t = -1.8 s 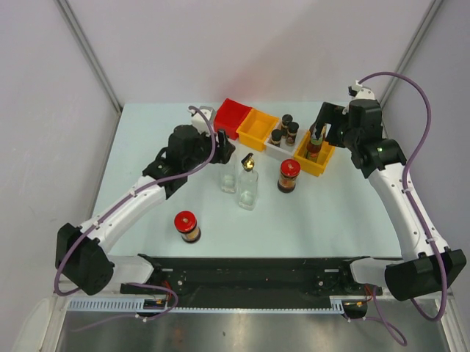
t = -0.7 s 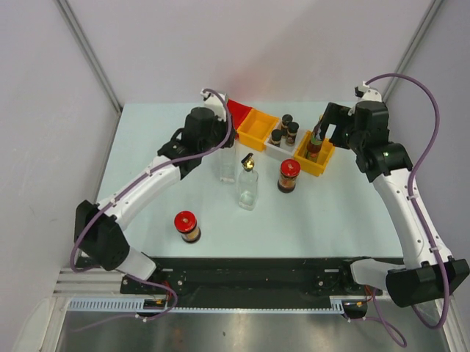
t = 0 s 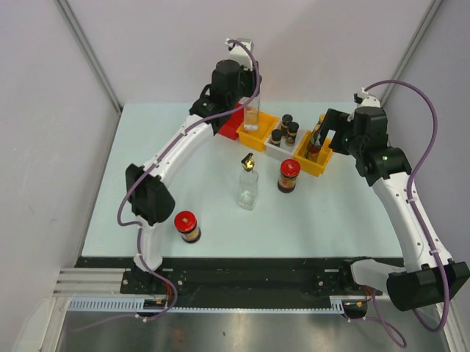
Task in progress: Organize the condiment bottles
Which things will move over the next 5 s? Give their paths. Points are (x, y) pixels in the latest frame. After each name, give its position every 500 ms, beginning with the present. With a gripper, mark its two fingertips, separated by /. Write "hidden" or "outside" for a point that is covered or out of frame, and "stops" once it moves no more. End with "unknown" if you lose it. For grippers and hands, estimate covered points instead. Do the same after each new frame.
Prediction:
robot's left gripper: (251, 76)/(261, 78) (261, 82)/(270, 84) (260, 82)/(268, 83) (256, 78)/(272, 81) (251, 73)/(274, 77) (233, 50)/(261, 56) (210, 92)/(237, 100) (229, 157)/(250, 170) (235, 157)/(255, 172) (242, 165)/(260, 181) (243, 165)/(258, 174)
robot's right gripper: (316, 134)/(342, 141) (312, 135)/(337, 141) (310, 135)/(335, 141) (309, 136)/(333, 143) (306, 135)/(330, 141) (308, 137)/(333, 144) (312, 144)/(337, 151) (314, 149)/(340, 157) (298, 155)/(320, 161) (287, 158)/(308, 164) (291, 156)/(312, 162)

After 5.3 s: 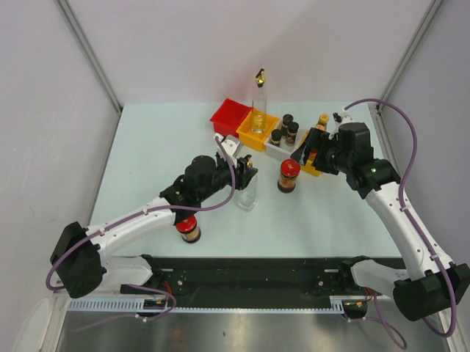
clear glass bottle with gold spout: (248, 186) (248, 185) (250, 181) (257, 129) (256, 104) (255, 102) (257, 108) (257, 115) stops
robot's left gripper: (247, 163)/(257, 169) (250, 162)/(258, 167) (252, 156)/(261, 161) (261, 104)/(271, 108) (253, 71)/(263, 74) (255, 77)/(264, 78) (259, 85)/(268, 87) (259, 95)/(267, 96) (257, 92)/(275, 97) (252, 88)/(275, 94) (221, 101)/(247, 106)

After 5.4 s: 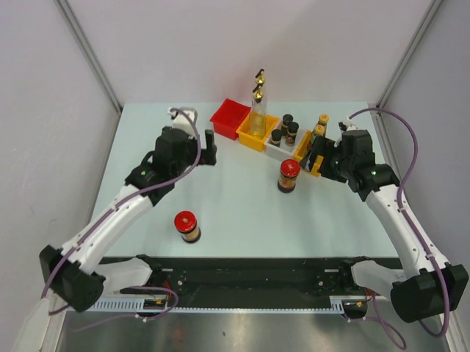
red-lidded sauce jar: (187, 227) (187, 227) (189, 229) (191, 232) (192, 230) (198, 212) (210, 163) (226, 110) (229, 100) (231, 103) (234, 107)
robot's left gripper: (188, 146)/(215, 148) (178, 203)/(203, 203) (180, 221)/(205, 219) (180, 235)/(205, 232) (182, 235)/(203, 232) (188, 217)/(209, 216) (196, 173)/(216, 170) (218, 107)/(236, 103) (216, 102)/(232, 98) (222, 103)/(238, 102) (227, 106)/(242, 105)
robot's right gripper: (300, 163)/(323, 171) (294, 174)/(317, 181) (294, 175)/(317, 182) (294, 175)/(317, 182) (294, 176)/(317, 183) (295, 176)/(318, 183) (297, 176)/(320, 183) (300, 172)/(323, 180) (300, 171)/(323, 179) (299, 173)/(321, 181) (297, 173)/(319, 181)

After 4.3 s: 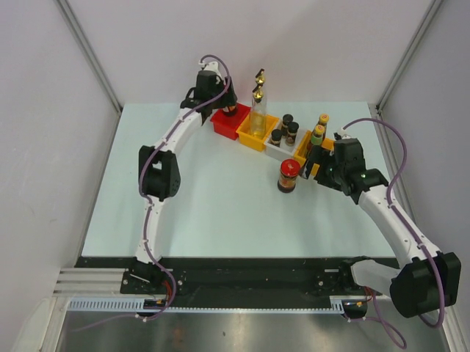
red-lidded sauce jar: (229, 100) (233, 107) stops
robot's left gripper: (220, 100)/(236, 98) (225, 107)/(240, 106) (229, 104)/(244, 105) (228, 96)/(249, 98) (215, 84)/(238, 84) (190, 79)/(207, 74) (218, 126)/(238, 126) (256, 158)/(276, 168) (277, 164)/(298, 177) (282, 163)/(303, 176) (282, 169)/(296, 178)
robot's right gripper: (300, 172)/(322, 180) (298, 172)/(320, 180) (297, 173)/(319, 181) (297, 172)/(319, 180) (299, 171)/(321, 180) (306, 169)/(329, 179) (309, 171)/(333, 180) (312, 171)/(336, 181) (323, 172)/(348, 184) stops

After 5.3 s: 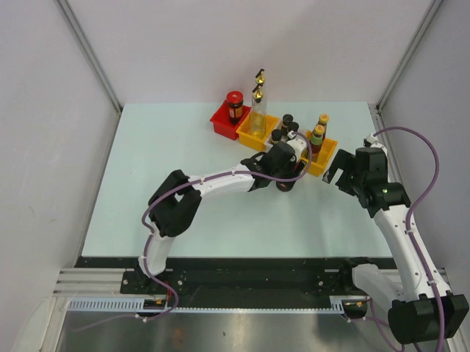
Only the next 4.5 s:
red-lidded sauce jar: (289, 175) (254, 143) (232, 108) (230, 108) (227, 108) (228, 114) (228, 117) stops
robot's left gripper: (280, 168)/(295, 177) (249, 142)/(265, 148) (223, 102)/(241, 104) (217, 102)/(233, 103) (217, 105)/(233, 105) (219, 114)/(235, 115) (220, 113)/(239, 115) (213, 102)/(235, 103) (185, 120)/(211, 118) (171, 173)/(197, 171)

